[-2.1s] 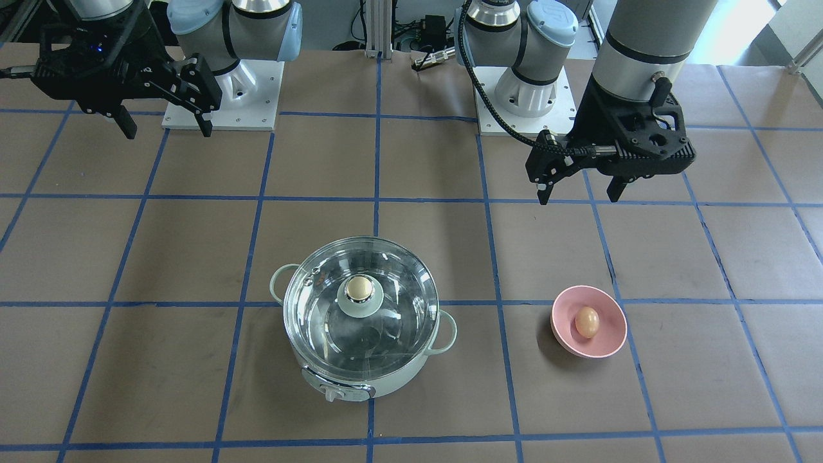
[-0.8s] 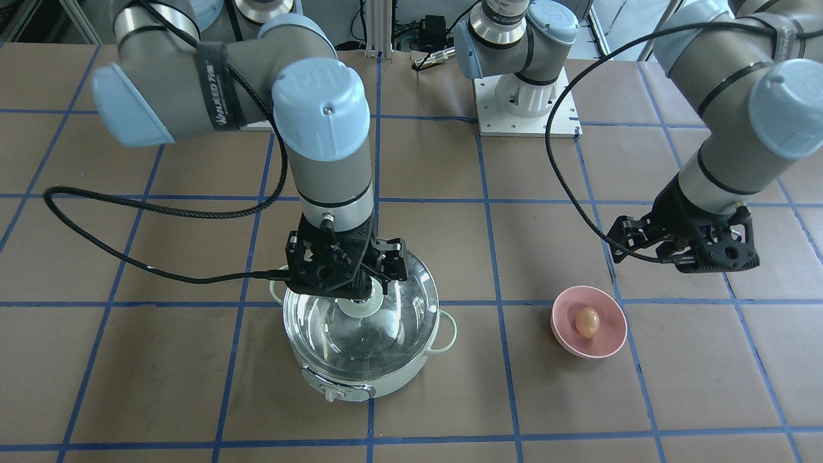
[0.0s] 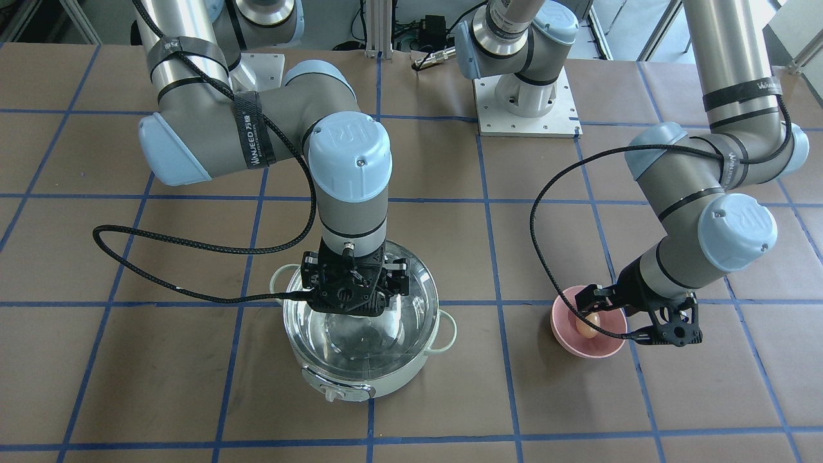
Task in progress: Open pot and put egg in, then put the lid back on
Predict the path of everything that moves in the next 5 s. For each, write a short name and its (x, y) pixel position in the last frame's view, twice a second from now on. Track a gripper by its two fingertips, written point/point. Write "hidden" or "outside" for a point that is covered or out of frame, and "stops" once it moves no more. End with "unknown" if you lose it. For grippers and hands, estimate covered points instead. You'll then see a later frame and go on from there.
glass pot lid: (360, 305) (360, 305) (358, 304) (355, 301) (238, 241) (195, 209) (176, 185) stops
brown egg: (586, 322) (587, 324) (588, 325) (588, 325) (588, 325) (587, 325) (586, 324) (573, 309) (560, 294) (510, 271) (437, 255)
robot's left gripper: (624, 311)/(582, 312) (617, 319)/(580, 321) (612, 323)/(575, 324) (607, 324)/(572, 325) (605, 324)/(570, 325) (599, 324)/(573, 326) (595, 324)/(576, 325) (604, 321)/(584, 323) (594, 301)/(572, 304) (525, 268)/(500, 270) (441, 249)/(414, 248)
robot's right gripper: (385, 306)/(331, 301) (382, 301)/(334, 296) (377, 300)/(345, 297) (370, 291)/(338, 288) (257, 234)/(220, 230) (191, 176)/(153, 172) (187, 168)/(149, 165) stops

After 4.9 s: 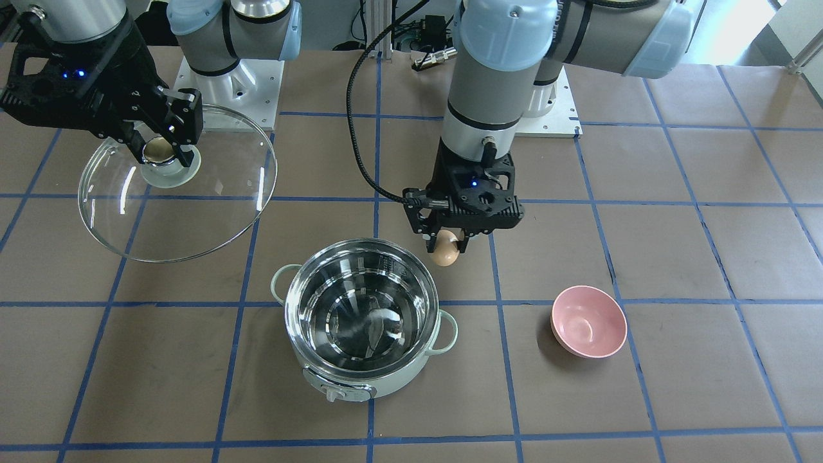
glass pot lid: (177, 184) (177, 184) (177, 184) (177, 184) (177, 184) (177, 184) (177, 184) (182, 175) (214, 192) (276, 234) (337, 275)
brown egg: (445, 248) (414, 276) (383, 304) (375, 320) (371, 324) (366, 323) (366, 323) (360, 316) stops
robot's left gripper: (460, 250)/(433, 250) (406, 271)/(380, 270) (392, 308)/(367, 307) (387, 315)/(364, 314) (387, 317)/(364, 317) (379, 315)/(357, 314) (379, 315)/(356, 314) (388, 306)/(345, 304) (410, 267)/(360, 264) (494, 240)/(438, 238) (591, 218)/(530, 221)
robot's right gripper: (189, 166)/(151, 163) (189, 166)/(151, 163) (190, 166)/(152, 163) (190, 166)/(152, 163) (190, 166)/(152, 163) (190, 166)/(152, 163) (190, 165)/(152, 162) (193, 159)/(155, 156) (197, 158)/(161, 154) (264, 204)/(228, 199) (350, 265)/(318, 259)

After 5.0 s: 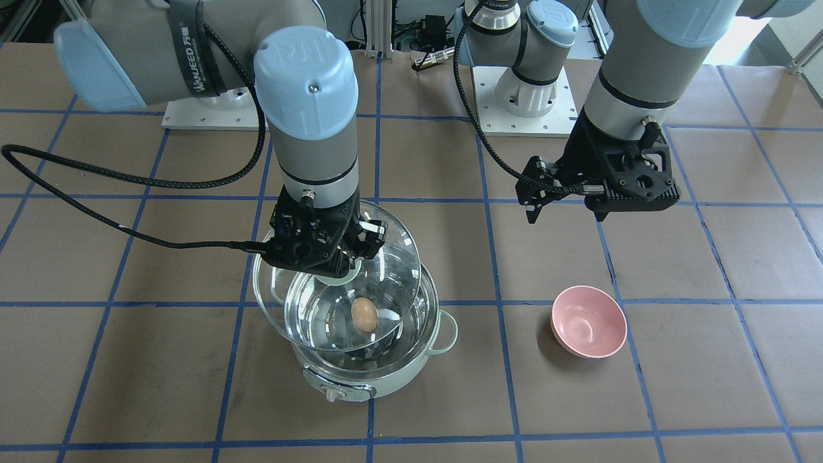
glass pot lid: (337, 275) (346, 282) (355, 288) (359, 294) (361, 301) stops
robot's left gripper: (591, 218)/(530, 221) (602, 202)/(541, 205) stops
robot's right gripper: (350, 265)/(318, 259) (368, 283)/(337, 277) (370, 283)/(341, 277) (373, 290)/(343, 284) (375, 296)/(345, 291) (377, 302)/(346, 297) (378, 304)/(347, 298) (394, 295)/(337, 284) (348, 234)/(286, 226) (240, 164)/(172, 161) (219, 145)/(150, 145)

